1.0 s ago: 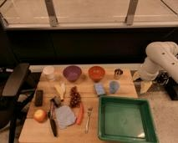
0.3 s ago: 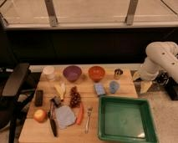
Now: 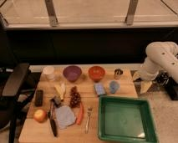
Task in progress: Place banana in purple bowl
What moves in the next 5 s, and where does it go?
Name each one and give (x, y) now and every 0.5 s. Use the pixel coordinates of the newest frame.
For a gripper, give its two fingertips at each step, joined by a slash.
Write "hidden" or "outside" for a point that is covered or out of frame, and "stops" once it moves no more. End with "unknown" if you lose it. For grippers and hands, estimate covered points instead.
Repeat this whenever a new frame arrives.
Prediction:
robot's right gripper: (142, 94)/(132, 81) (142, 94)/(132, 81) (142, 94)/(132, 81) (137, 89)/(127, 76) (123, 85)/(113, 73) (116, 85)/(107, 73) (115, 84)/(104, 72) (97, 84)/(85, 74) (81, 86)/(66, 79) (73, 92)/(59, 86) (73, 91)/(59, 87)

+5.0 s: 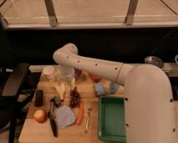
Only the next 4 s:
peeled yellow banana: (61, 91) (61, 91) (60, 91) (60, 91) (62, 88) (68, 78) (71, 71) stops
robot's right gripper: (73, 91)/(59, 87) (67, 91)/(53, 90) (66, 94)/(53, 93) (62, 97)/(57, 96) (62, 93)/(61, 93) (66, 80)/(65, 80) (71, 73)/(71, 72) (70, 75)/(66, 72) (74, 78)/(63, 71)

